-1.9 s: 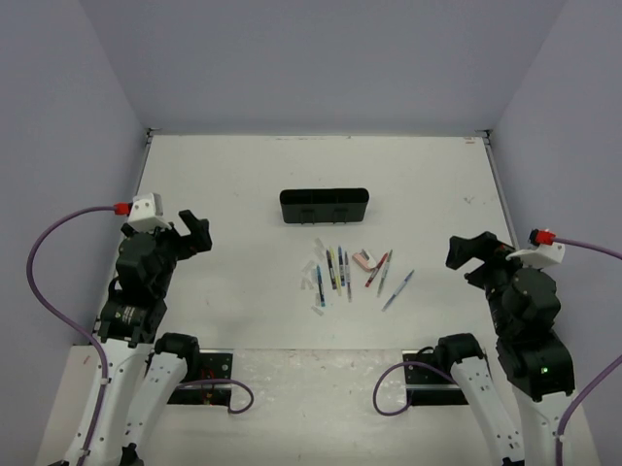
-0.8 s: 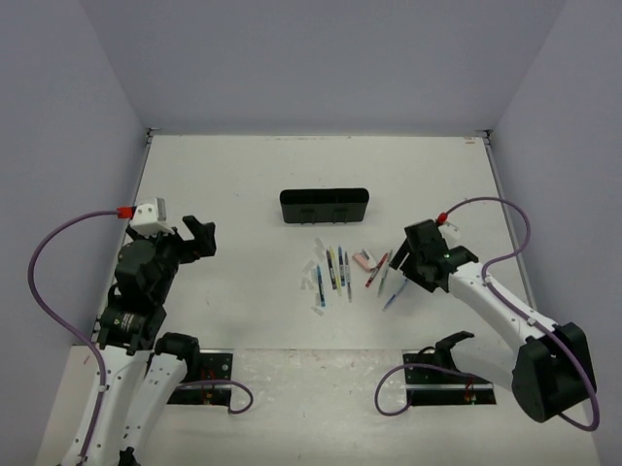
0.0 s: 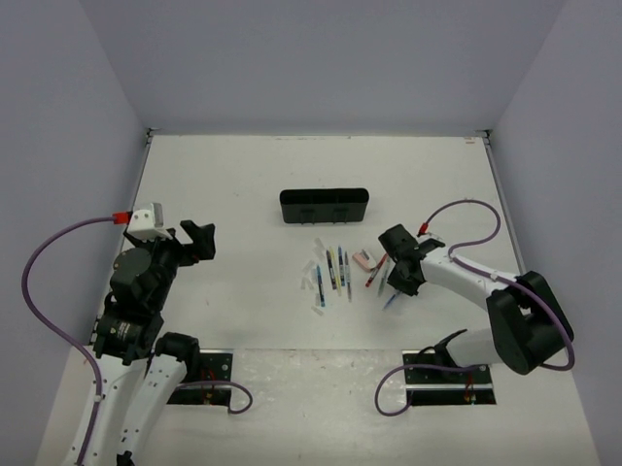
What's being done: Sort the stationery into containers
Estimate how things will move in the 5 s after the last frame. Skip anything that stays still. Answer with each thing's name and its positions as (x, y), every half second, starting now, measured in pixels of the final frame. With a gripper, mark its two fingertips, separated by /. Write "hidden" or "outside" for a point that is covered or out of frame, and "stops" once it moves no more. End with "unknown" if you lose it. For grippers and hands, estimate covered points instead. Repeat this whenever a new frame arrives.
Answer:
light blue pen: (398, 290) (402, 268) (405, 251) (402, 257) (400, 262) (398, 264) (398, 264) (398, 264) (388, 266) (362, 271) (333, 277)
clear pen cap: (303, 283) (303, 283) (303, 283) (303, 283) (303, 283) hidden hidden hidden hidden hidden (328, 227)
robot's left gripper: (175, 228)/(212, 224) (174, 229)/(210, 223) (223, 234)/(255, 227) (284, 242)/(317, 241) (288, 261)/(311, 260) (290, 278)/(300, 279) (297, 277)/(306, 278) (297, 280)/(303, 281) (291, 281)/(291, 281) (313, 212)/(313, 212) (328, 227)/(328, 227)
robot's right gripper: (398, 287)/(405, 291) (405, 280)/(405, 280) (403, 246)/(404, 246) (406, 249)/(407, 249) (401, 260)/(402, 260) (398, 262)/(399, 262) (397, 262)/(398, 262) (397, 261)/(398, 261) (391, 264)/(392, 264) (343, 289)/(343, 289) (333, 275)/(333, 275)

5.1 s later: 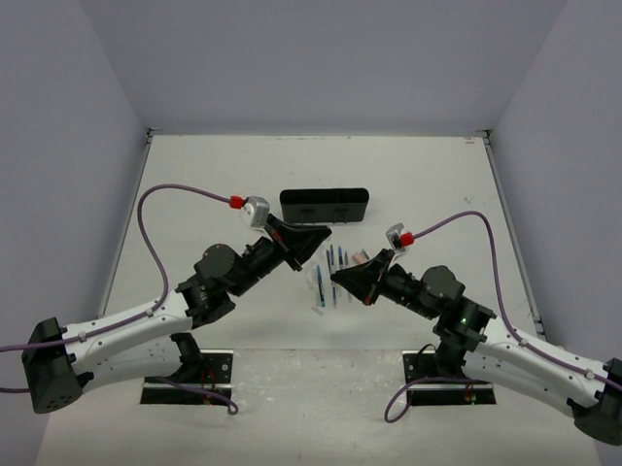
light blue pen: (333, 276) (332, 274) (332, 273) (331, 272) (332, 272) (332, 272) (333, 270) (333, 264) (330, 255) stops
robot's right gripper: (332, 274)/(333, 274) (331, 273)/(332, 273) (332, 270)/(332, 270) (330, 270)/(330, 269) (332, 270)/(332, 270) (332, 271)/(332, 271) (332, 269)/(333, 268) (333, 262)/(333, 261) (330, 254)/(330, 253) (326, 251)/(327, 250) (320, 253)/(320, 252)

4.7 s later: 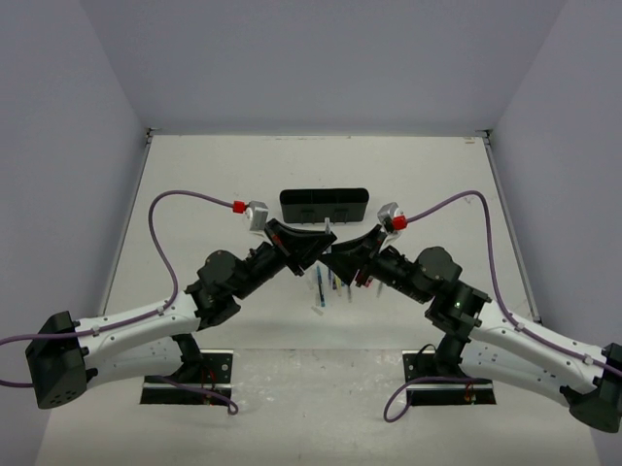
light blue pen: (328, 254) (331, 256) (331, 259) (329, 252) (327, 250) (328, 247) (315, 214) (298, 183) (297, 189) (292, 196) (286, 198)
clear pen cap: (328, 225) (329, 227) hidden hidden hidden hidden (311, 188) hidden hidden hidden hidden
robot's left gripper: (333, 233)/(334, 234) (327, 222)/(340, 236) (333, 222)/(334, 223) (335, 218)/(335, 218) (325, 218)/(325, 218) (333, 223)/(335, 225) (326, 204)/(327, 205) (294, 155)/(295, 155) (295, 159)/(295, 159) (287, 177)/(298, 177) (258, 145)/(295, 140)
robot's right gripper: (319, 256)/(325, 248) (321, 255)/(322, 254) (320, 263)/(321, 261) (321, 254)/(321, 253) (319, 252)/(320, 251) (321, 241)/(321, 239) (317, 246)/(337, 223) (345, 265)/(372, 249) (342, 277)/(366, 259) (334, 282)/(357, 267) (334, 269)/(354, 264)

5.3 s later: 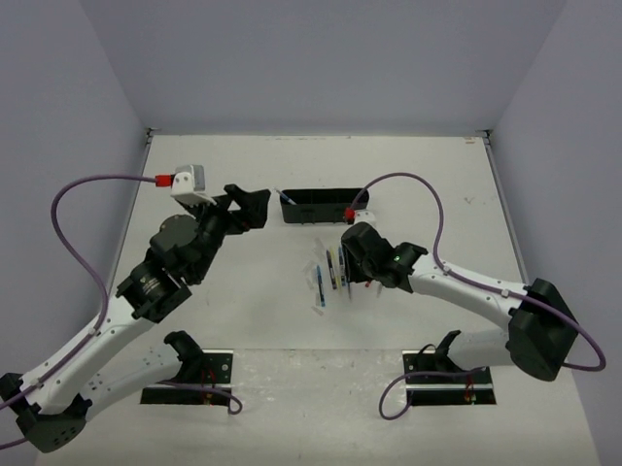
yellow pen: (335, 271) (335, 271) (335, 271) (335, 271) (336, 271) (338, 270) (343, 267) (355, 264) (362, 263) stops
robot's left gripper: (234, 194)/(268, 190) (217, 243)/(252, 240) (216, 245)/(252, 243) (217, 245)/(253, 243) (219, 248)/(254, 246) (220, 248)/(255, 247) (243, 252)/(277, 251) (284, 273)/(304, 267) (296, 277)/(306, 272) (300, 280)/(306, 277) (304, 281)/(307, 280)
robot's right gripper: (347, 271)/(356, 270) (382, 265)/(388, 266) (368, 272)/(371, 272) (342, 268)/(346, 267) (334, 270)/(338, 269) (334, 269)/(337, 269) (340, 252)/(342, 252) (358, 259)/(360, 259) (363, 260)/(365, 260) stops

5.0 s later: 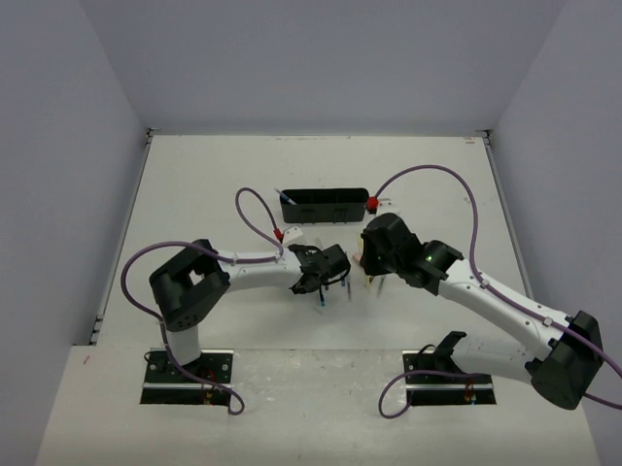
yellow pen: (364, 262) (355, 268) (338, 278) (333, 274) (333, 268) (333, 263) (328, 253) (327, 249) (329, 252) (336, 255) (337, 254)
robot's left gripper: (304, 281)/(307, 280) (304, 262)/(304, 262) (321, 221)/(321, 221) (325, 223)/(326, 223) (328, 225)/(328, 225) (329, 226)/(329, 226) (321, 220)/(323, 221) (328, 229)/(328, 229) (328, 230)/(334, 235) (330, 212)/(336, 218) (342, 224)/(343, 224)
robot's right gripper: (363, 262)/(365, 261) (354, 271)/(356, 271) (331, 278)/(332, 277) (332, 273)/(333, 272) (332, 269)/(333, 268) (333, 262)/(334, 261) (326, 253)/(327, 251) (325, 250)/(326, 249) (320, 255)/(320, 254) (324, 262)/(324, 261) (327, 261)/(328, 260)

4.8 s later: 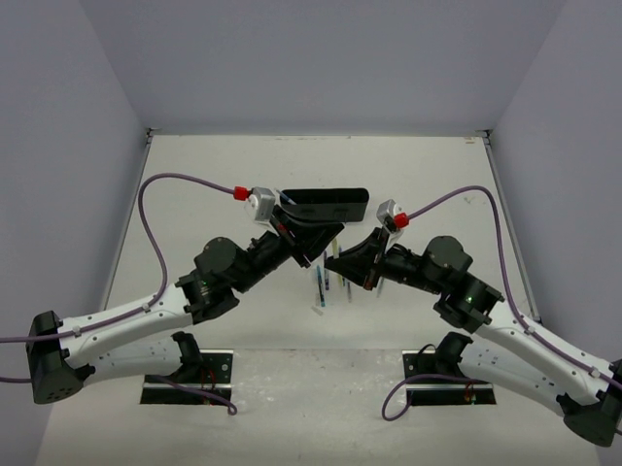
yellow pen: (337, 256) (336, 249) (336, 250) (316, 217) (296, 183) (293, 194) (288, 198) stops
robot's left gripper: (339, 220)/(342, 223) (340, 218)/(340, 219) (333, 216)/(333, 216) (285, 160)/(286, 160) (287, 149)/(288, 149) (282, 161)/(286, 160) (262, 154)/(295, 143) (222, 233)/(255, 225) (215, 252)/(249, 247) (217, 255)/(252, 251) (221, 256)/(256, 255)
robot's right gripper: (326, 262)/(327, 260) (325, 252)/(326, 250) (320, 246)/(324, 240) (355, 254)/(382, 238) (366, 267)/(391, 251) (362, 272)/(385, 254) (353, 259)/(383, 255) (394, 259)/(406, 262) (378, 270)/(384, 272) (377, 267)/(381, 268) (387, 269)/(392, 270)

